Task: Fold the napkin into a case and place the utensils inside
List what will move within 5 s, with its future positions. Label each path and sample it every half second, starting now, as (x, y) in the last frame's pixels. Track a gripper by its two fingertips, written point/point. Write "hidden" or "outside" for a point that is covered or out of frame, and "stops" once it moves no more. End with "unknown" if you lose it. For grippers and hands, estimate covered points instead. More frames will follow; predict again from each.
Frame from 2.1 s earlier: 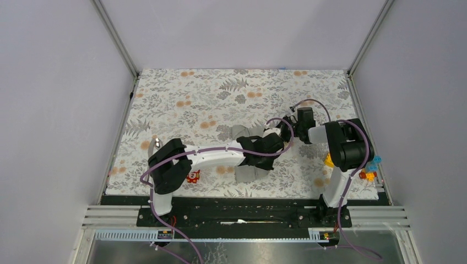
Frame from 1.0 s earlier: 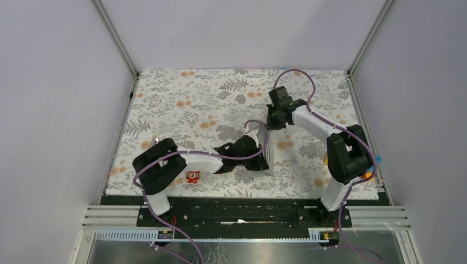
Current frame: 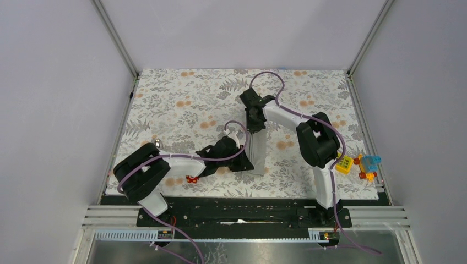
grey cloth napkin: (255, 149) (252, 149) (252, 150) (257, 153) (261, 156) stops
robot's left gripper: (252, 168)/(254, 168) (237, 160)/(250, 159) (243, 158)/(248, 158) (248, 162)/(251, 161) (253, 171)/(260, 168) (219, 151)/(230, 146) (214, 153)/(226, 148) (214, 155)/(225, 150) (215, 153)/(227, 149) (229, 143)/(238, 140) (244, 133)/(250, 133)
robot's right gripper: (253, 132)/(253, 132) (250, 130)/(250, 130) (248, 129)/(248, 129) (254, 128)/(265, 130) (257, 140)/(267, 141) (244, 136)/(254, 132) (246, 139)/(253, 135) (247, 140)/(253, 137) (250, 138)/(250, 138) (253, 135)/(253, 135) (255, 136)/(255, 136)

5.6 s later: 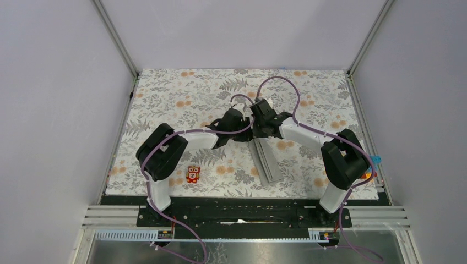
robot's right gripper: (256, 134)/(256, 134) (256, 135)/(256, 135) (256, 139)/(256, 139) (252, 141)/(253, 141) (251, 138)/(257, 138) (250, 135)/(256, 136) (252, 136)/(252, 136) (249, 138)/(249, 138) (249, 135)/(253, 136) (249, 135)/(249, 136) (244, 138)/(245, 138)

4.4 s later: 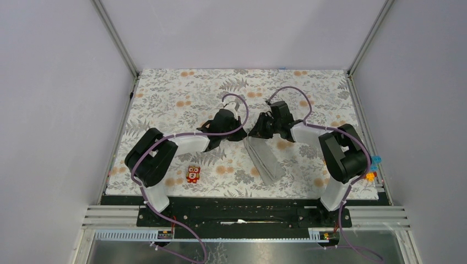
robot's left gripper: (247, 135)/(247, 135) (248, 134)/(248, 134) (246, 134)/(246, 134) (246, 134)/(246, 134) (235, 138)/(243, 137) (232, 141)/(235, 140) (231, 141)/(234, 140) (232, 140)/(234, 140) (233, 136)/(236, 135) (231, 138)/(238, 137) (237, 135)/(241, 135)
robot's right gripper: (249, 134)/(251, 135) (245, 138)/(246, 138) (248, 135)/(252, 137) (246, 136)/(246, 136) (242, 138)/(243, 138) (241, 139)/(241, 139) (243, 137)/(246, 139) (246, 135)/(246, 135) (238, 134)/(238, 135) stops

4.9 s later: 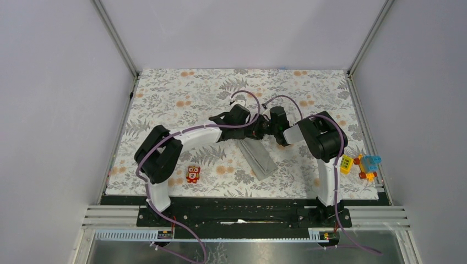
robot's left gripper: (238, 134)/(242, 134) (237, 134)/(238, 134) (234, 134)/(234, 134) (236, 132)/(236, 132) (235, 134)/(235, 134) (236, 133)/(236, 133) (234, 132)/(235, 132) (217, 136)/(224, 134) (225, 138)/(229, 137) (219, 144)/(225, 142) (223, 137)/(227, 136)
robot's right gripper: (239, 133)/(240, 134) (239, 133)/(240, 134) (239, 132)/(241, 133) (238, 133)/(239, 133) (239, 133)/(239, 133) (235, 131)/(235, 131) (230, 133)/(230, 133) stops

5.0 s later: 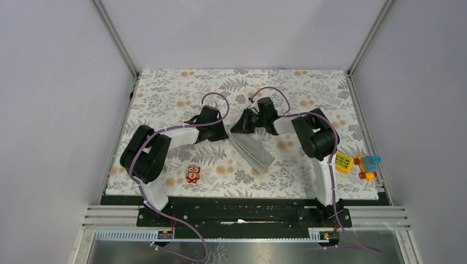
robot's left gripper: (223, 138)/(227, 137) (219, 139)/(225, 138) (225, 131)/(227, 131) (232, 131)/(233, 130) (227, 131)/(234, 129) (226, 148)/(233, 144) (231, 145)/(232, 144) (232, 144)/(232, 144) (232, 144)/(232, 144) (222, 145)/(223, 145) (235, 135)/(235, 135)
robot's right gripper: (230, 131)/(231, 131) (232, 132)/(232, 133) (237, 135)/(237, 135) (234, 140)/(235, 140) (242, 140)/(249, 139) (244, 151)/(251, 146) (245, 152)/(251, 147) (243, 149)/(243, 149) (240, 155)/(240, 155) (237, 156)/(240, 155) (236, 156)/(241, 154)

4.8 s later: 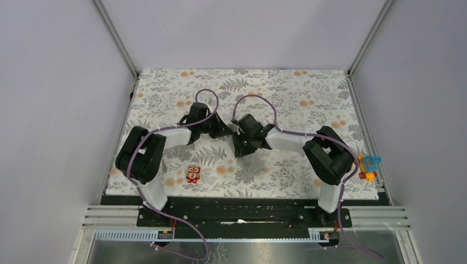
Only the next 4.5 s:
grey cloth napkin: (243, 150) (243, 150) (242, 150) (233, 153) (232, 154) (235, 155) (237, 155) (236, 152) (234, 149) (239, 138)
robot's left gripper: (233, 132)/(233, 132) (233, 138)/(233, 138) (231, 138)/(231, 138) (212, 115)/(216, 113) (204, 123)/(209, 120) (225, 134)/(227, 133) (231, 133)/(232, 133) (229, 126)/(232, 124) (220, 134)/(225, 132) (211, 144)/(224, 140)
robot's right gripper: (236, 156)/(240, 154) (235, 156)/(245, 149) (239, 151)/(241, 150) (233, 153)/(233, 153) (225, 155)/(225, 155) (245, 148)/(252, 151) (245, 169)/(249, 169) (245, 164)/(250, 164) (249, 163)/(255, 163) (243, 117)/(259, 115)

